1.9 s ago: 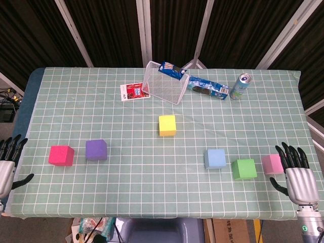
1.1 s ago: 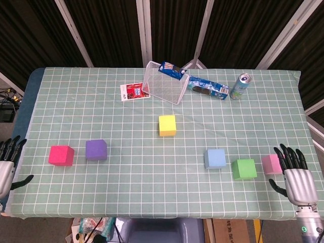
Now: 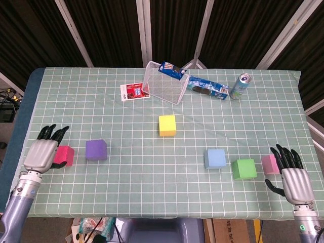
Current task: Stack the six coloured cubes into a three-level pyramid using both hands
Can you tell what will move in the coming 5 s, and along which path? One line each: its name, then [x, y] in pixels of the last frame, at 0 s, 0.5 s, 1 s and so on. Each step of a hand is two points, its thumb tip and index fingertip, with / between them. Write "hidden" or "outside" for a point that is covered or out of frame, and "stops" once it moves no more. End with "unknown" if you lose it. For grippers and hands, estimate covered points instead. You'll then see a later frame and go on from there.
purple cube: [96, 150] [96, 150] [96, 150] [100, 147] [114, 135] [128, 125] [141, 124] [148, 126] [149, 126] [151, 126] [152, 127]
left robot hand: [66, 162]/[68, 127] [90, 160]/[93, 127] [94, 160]/[99, 128] [98, 155]/[104, 125] [112, 143]/[118, 112] [126, 133]/[133, 103] [141, 131]/[148, 103] [148, 132]/[155, 105] [149, 133]/[157, 106] [151, 133]/[158, 106] [152, 134]/[160, 106]
right robot hand: [266, 180]/[271, 148] [267, 181]/[273, 149] [267, 181]/[273, 149] [267, 181]/[274, 149] [268, 180]/[277, 149] stops

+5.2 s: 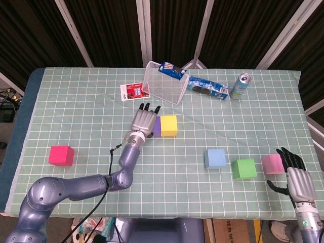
left robot hand: [152, 134]/[160, 106] [147, 137]/[156, 108] [137, 134]/[145, 103] [130, 130]/[136, 100] [130, 127]/[137, 99] [134, 126]/[141, 99] [138, 125]/[146, 98] [140, 124]/[148, 97] [141, 124]/[149, 97] [140, 124]/[144, 95] [119, 131]/[119, 99]

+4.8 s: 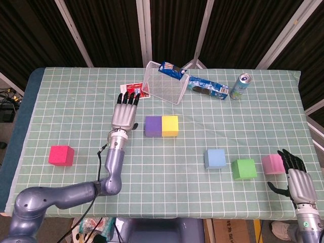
light blue cube: [215, 159] [215, 159] [215, 159] [215, 159] [215, 159] [215, 159] [215, 158] [213, 155] [209, 144] [202, 132] [196, 126]
left robot hand: [137, 124]/[139, 94] [91, 143]/[88, 106] [71, 158]/[64, 122] [70, 156]/[61, 118] [67, 155]/[57, 116] [67, 155]/[57, 116] [69, 155]/[58, 116] [69, 155]/[59, 116] [69, 154]/[58, 115] [68, 152]/[56, 113] [65, 151]/[53, 112]
right robot hand: [268, 182]/[278, 151] [266, 181]/[276, 149] [264, 180]/[273, 149] [236, 179]/[234, 147] [215, 171]/[210, 141] [208, 168]/[202, 138] [212, 167]/[207, 138] [211, 164]/[207, 135] [207, 153]/[202, 124] [199, 140]/[195, 112] [192, 134]/[189, 106]

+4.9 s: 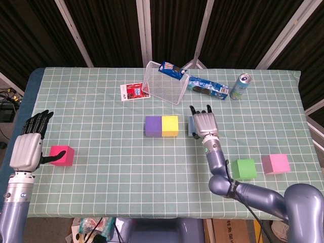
light blue cube: [197, 126] [192, 126] [188, 126] [186, 126] stops
right robot hand: [193, 134]/[190, 106] [188, 134]/[185, 106] [184, 134]/[181, 106] [181, 133]/[178, 106] [180, 133]/[177, 107] [180, 134]/[176, 108] [181, 135]/[178, 108] [187, 137]/[185, 111] [193, 140]/[192, 114] [201, 144]/[201, 117] [217, 156]/[216, 127]

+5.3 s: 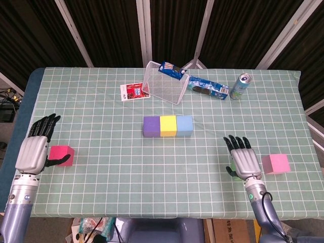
green cube: [244, 169] [244, 169] [245, 168] [239, 166] [228, 152] [216, 138] [210, 128] [201, 121] [187, 119] [181, 119] [179, 119]
left robot hand: [70, 155]/[60, 116] [71, 155]/[61, 116] [70, 155]/[60, 116] [70, 155]/[60, 116] [69, 155]/[59, 116] [67, 154]/[56, 115] [66, 153]/[53, 114] stops
right robot hand: [227, 167]/[224, 138] [238, 178]/[234, 149] [245, 178]/[241, 149] [239, 176]/[236, 146] [227, 161]/[226, 132] [215, 147]/[216, 119] [208, 136]/[210, 108] [199, 129]/[199, 100] [184, 127]/[183, 97] [177, 128]/[178, 98] [175, 128]/[177, 99]

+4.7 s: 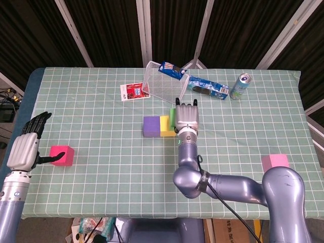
right robot hand: [175, 129]/[177, 98] [175, 128]/[177, 99] [173, 129]/[175, 99] [174, 128]/[176, 99] [175, 128]/[177, 98] [175, 128]/[177, 98] [176, 129]/[178, 99] [176, 129]/[178, 100] [176, 131]/[177, 102] [176, 135]/[176, 106] [192, 136]/[193, 106]

